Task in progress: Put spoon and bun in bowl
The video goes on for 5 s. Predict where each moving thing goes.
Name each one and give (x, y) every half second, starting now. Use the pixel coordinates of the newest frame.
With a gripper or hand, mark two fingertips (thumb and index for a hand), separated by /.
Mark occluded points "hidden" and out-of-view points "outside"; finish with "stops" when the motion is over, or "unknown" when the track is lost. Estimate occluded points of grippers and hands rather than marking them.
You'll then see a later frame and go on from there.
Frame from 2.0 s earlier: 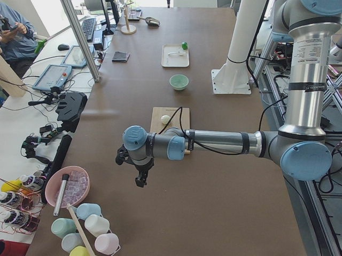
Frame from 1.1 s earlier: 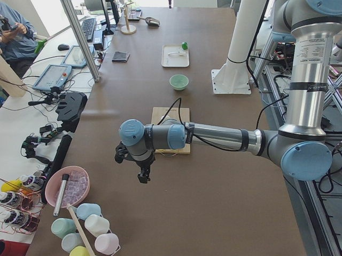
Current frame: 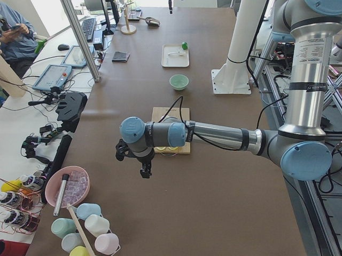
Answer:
white spoon: (176, 53) (176, 53) (176, 53) (176, 53) (176, 53) (176, 53) (176, 55) (176, 59) (176, 65) (176, 71) (177, 77)
hand on the left: (15, 30)/(20, 29) (15, 30)/(20, 29) (15, 30)/(19, 28) (15, 30)/(19, 29) (15, 30)/(19, 29) (15, 31)/(19, 30) (14, 35)/(17, 35) (13, 45)/(16, 48) (13, 49)/(16, 55) stops
hand on the right: (17, 25)/(15, 28) (16, 24)/(14, 28) (16, 23)/(14, 28) (16, 23)/(14, 28) (17, 23)/(14, 28) (17, 24)/(14, 28) (15, 22)/(12, 25) (10, 12)/(6, 13) (7, 7)/(2, 7) (5, 6)/(1, 6) (3, 5)/(0, 5)
robot's left gripper: (150, 174)/(153, 155) (150, 171)/(153, 153) (150, 171)/(152, 153) (149, 170)/(152, 152) (149, 170)/(152, 152) (149, 170)/(152, 152) (149, 166)/(152, 149) (151, 153)/(153, 138) (154, 141)/(154, 128) (154, 138)/(154, 125) (158, 127)/(157, 115)
robot's right gripper: (171, 15)/(171, 11) (171, 28)/(172, 24) (173, 45)/(173, 40) (175, 54)/(175, 48) (173, 56)/(174, 50) (173, 55)/(174, 53) (172, 54)/(172, 53) (170, 58)/(170, 57) (172, 66)/(173, 65) (174, 70)/(176, 69) (175, 71)/(178, 70)

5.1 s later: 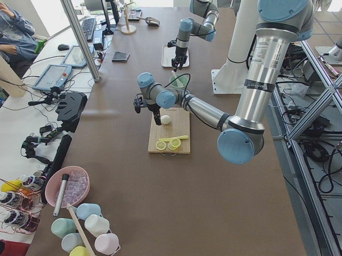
white bun: (166, 119) (166, 119) (166, 119) (166, 117) (165, 100) (174, 91) (183, 83) stops
hand on the left: (15, 47)/(17, 53) (15, 47)/(17, 53) (12, 40)/(14, 45) (9, 32)/(11, 37) (6, 27)/(9, 31) outside outside outside outside outside outside
hand on the right: (3, 5)/(0, 5) (3, 5)/(0, 6) (6, 7)/(3, 7) (10, 9)/(5, 9) (11, 12)/(6, 13) (30, 23)/(29, 25) (47, 35)/(50, 36) outside outside outside outside
robot's left gripper: (160, 125)/(159, 113) (167, 124)/(165, 114) (170, 124)/(169, 115) (169, 118)/(169, 117) (169, 100)/(169, 99) (183, 81)/(183, 80) (189, 78)/(187, 76) (183, 88)/(179, 79) (167, 106)/(167, 96) (153, 136)/(157, 124) (151, 164)/(157, 150)
robot's right gripper: (174, 71)/(179, 70) (172, 65)/(179, 62) (171, 63)/(178, 59) (169, 62)/(176, 58) (169, 57)/(176, 53) (169, 52)/(175, 48) (168, 51)/(174, 47) (167, 48)/(173, 44) (166, 40)/(169, 35) (164, 31)/(166, 27) (166, 22)/(167, 18)

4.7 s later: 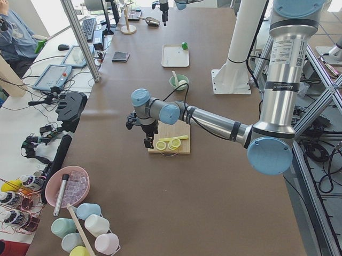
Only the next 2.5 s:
hand on the left: outside outside outside (33, 53)/(37, 55) (31, 47)/(37, 50) (29, 43)/(37, 47)
robot's left gripper: (152, 148)/(156, 134) (151, 172)/(157, 156) (153, 178)/(158, 161) (152, 178)/(157, 162) (151, 176)/(155, 160) (151, 176)/(154, 159)
robot's right gripper: (165, 27)/(166, 22) (168, 20)/(169, 17) (170, 19)/(171, 15) stops

